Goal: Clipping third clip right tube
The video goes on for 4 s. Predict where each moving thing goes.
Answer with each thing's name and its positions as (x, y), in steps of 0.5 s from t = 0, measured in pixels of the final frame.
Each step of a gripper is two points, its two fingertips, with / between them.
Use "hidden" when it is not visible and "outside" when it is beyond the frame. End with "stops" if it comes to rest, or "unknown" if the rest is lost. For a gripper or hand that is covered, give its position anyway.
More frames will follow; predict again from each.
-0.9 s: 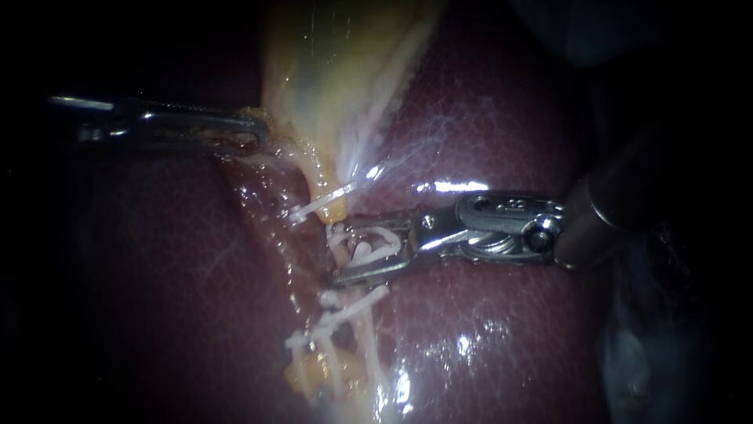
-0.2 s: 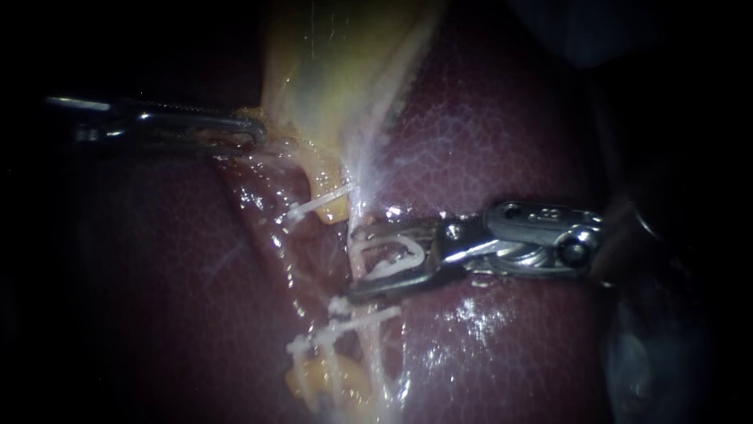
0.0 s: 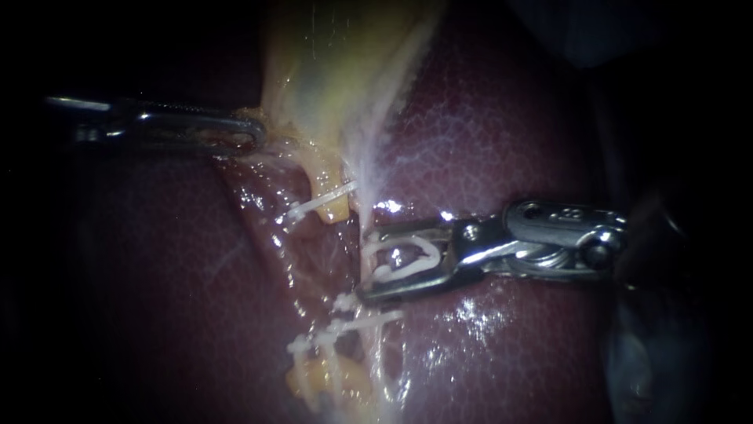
white surgical clip: (405, 257) (420, 247) (404, 243) (388, 238) (367, 236) (367, 244) (371, 222) (373, 206) (371, 208)
pale pink tube: (368, 280) (371, 280) (363, 278) (356, 277) (366, 278) (374, 276) (378, 273) stops
right gripper: (367, 233)/(360, 296) (386, 227)/(381, 288) (370, 223)/(365, 281) (353, 218)/(349, 274) (333, 225)/(334, 264) (328, 232)/(337, 278) (330, 210)/(339, 251) (330, 200)/(336, 229) (326, 211)/(328, 225)

